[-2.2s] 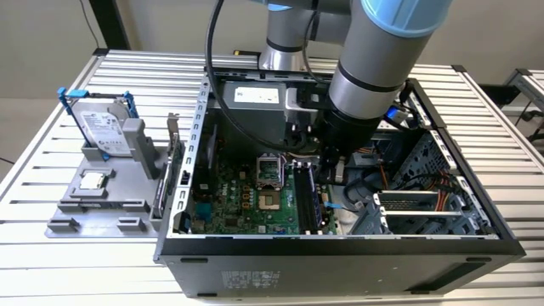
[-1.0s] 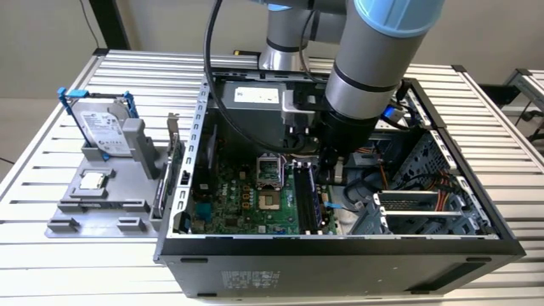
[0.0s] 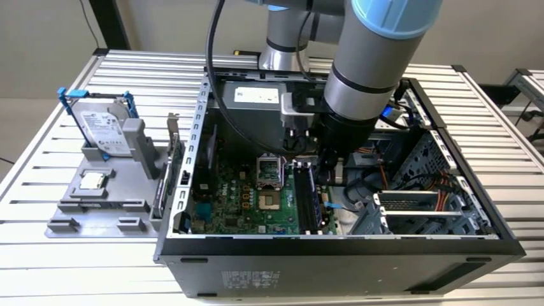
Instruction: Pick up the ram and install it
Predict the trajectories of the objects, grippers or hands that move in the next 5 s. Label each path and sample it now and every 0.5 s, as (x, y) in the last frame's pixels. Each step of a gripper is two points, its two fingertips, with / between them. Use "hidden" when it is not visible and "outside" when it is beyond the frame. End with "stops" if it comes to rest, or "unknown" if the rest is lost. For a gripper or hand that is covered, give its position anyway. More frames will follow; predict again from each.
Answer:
gripper: (320, 181)/(320, 181) (320, 181)/(320, 181) (320, 181)/(320, 181) (319, 182)/(319, 182) (318, 184)/(318, 184) (318, 187)/(318, 187) stops

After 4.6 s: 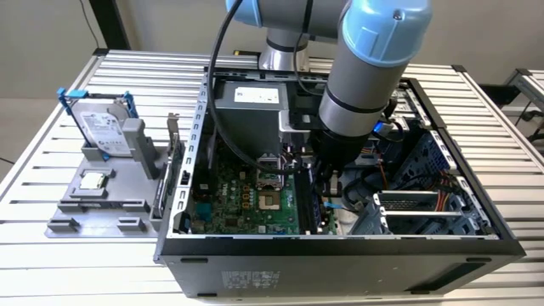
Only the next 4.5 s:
gripper: (316, 192)/(316, 192) (317, 189)/(317, 189) (319, 184)/(319, 184) (319, 182)/(319, 182) (319, 181)/(319, 181) (320, 179)/(320, 179) (322, 176)/(322, 176) (323, 171)/(323, 171) (325, 166)/(325, 166) (326, 165)/(326, 165)

